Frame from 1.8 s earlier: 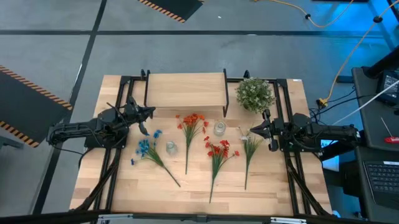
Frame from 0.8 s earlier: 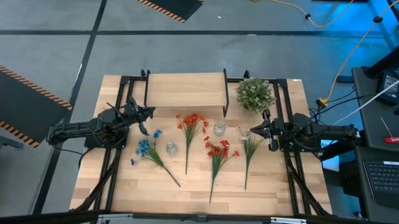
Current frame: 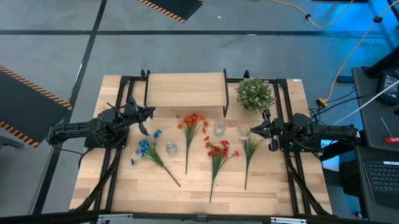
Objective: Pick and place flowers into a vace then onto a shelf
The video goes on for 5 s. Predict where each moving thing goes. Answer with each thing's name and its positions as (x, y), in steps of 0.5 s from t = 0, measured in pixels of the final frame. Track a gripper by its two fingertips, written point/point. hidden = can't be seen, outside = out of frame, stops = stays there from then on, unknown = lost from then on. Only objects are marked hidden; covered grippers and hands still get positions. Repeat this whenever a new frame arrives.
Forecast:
robot's left gripper: (155, 108)/(155, 108) (155, 108)/(155, 108) (155, 108)/(155, 108) (155, 108)/(155, 108) (156, 114)/(156, 114) (159, 114)/(159, 114) (160, 117)/(160, 117) stops
robot's right gripper: (251, 131)/(251, 130) (251, 131)/(251, 130) (251, 131)/(251, 130) (251, 130)/(251, 129) (250, 127)/(250, 127) (247, 124)/(247, 124) (240, 119)/(240, 119) (238, 119)/(238, 118) (240, 126)/(240, 126) (248, 146)/(248, 146) (252, 159)/(252, 159)

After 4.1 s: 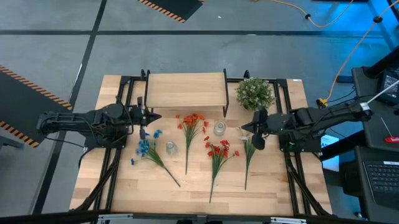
white flower bunch: (250, 152) (250, 152) (250, 152) (250, 152) (250, 152) (250, 152) (250, 152) (249, 151) (248, 149) (248, 147) (248, 144)
robot's right gripper: (242, 129)/(242, 128) (250, 150)/(250, 150) (251, 160)/(252, 160) (249, 160)/(251, 159) (246, 162)/(253, 158) (246, 161)/(254, 158) (245, 159)/(253, 156) (247, 157)/(252, 155) (249, 155)/(250, 154) (249, 152)/(249, 152) (250, 151)/(250, 151)

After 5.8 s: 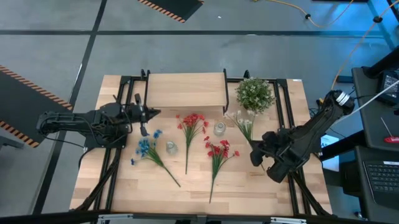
white flower bunch: (248, 135) (250, 125) (241, 130) (235, 127) (231, 124) (230, 120) (223, 115) (218, 113) (213, 113) stops
robot's right gripper: (250, 142)/(250, 142) (251, 131)/(251, 131) (245, 137)/(245, 137) (235, 134)/(235, 134) (233, 125)/(233, 125) (231, 120)/(231, 120) (221, 116)/(221, 116) (218, 113)/(218, 113) (215, 116)/(215, 116) (214, 115)/(214, 115) (215, 119)/(215, 119)

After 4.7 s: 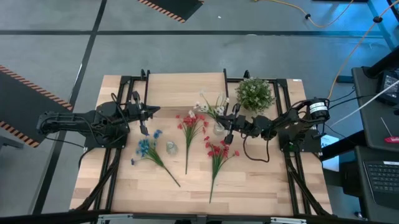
white flower bunch: (211, 114) (210, 116) (209, 116) (208, 117) (209, 115) (210, 120) (210, 121) stops
robot's right gripper: (214, 117)/(214, 117) (214, 120)/(214, 120) (213, 120)/(213, 120) (213, 122)/(214, 119) (213, 121)/(215, 117) (213, 124)/(215, 119) (215, 125)/(217, 119) (214, 126)/(217, 117) (214, 127)/(217, 117) (215, 127)/(219, 118) (219, 127)/(222, 118)

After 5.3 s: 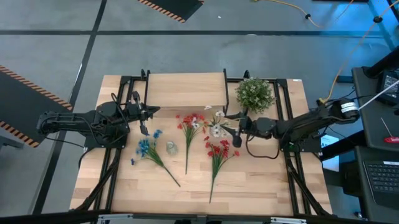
robot's left gripper: (161, 108)/(161, 108) (161, 108)/(161, 108) (161, 108)/(161, 108) (167, 111)/(167, 111) (178, 114)/(178, 114) (183, 117)/(184, 118) (184, 125)/(186, 128) (185, 129)/(188, 134) stops
robot's right gripper: (221, 126)/(224, 117) (229, 121)/(231, 113) (230, 122)/(230, 121) (231, 118)/(231, 118) (238, 113)/(238, 113) (239, 114)/(239, 114) (237, 116)/(238, 116) stops

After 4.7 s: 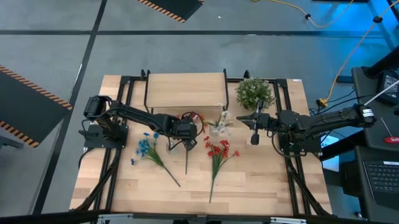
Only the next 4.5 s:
white flower bunch: (217, 123) (216, 123) (216, 122) (217, 122) (215, 123) (214, 124) (213, 129) (211, 130) (212, 133) (211, 134)
orange flower bunch: (190, 136) (190, 136) (190, 136) (189, 134) (189, 131) (189, 127) (188, 124) (185, 117) (184, 124) (180, 122)
robot's left gripper: (185, 131)/(190, 137) (185, 130)/(191, 136) (186, 130)/(191, 135) (187, 131)/(190, 134) (188, 129)/(188, 129) (188, 123)/(188, 123) (187, 124)/(187, 124) (182, 115)/(182, 115) (182, 121)/(182, 121) (179, 121)/(179, 122)

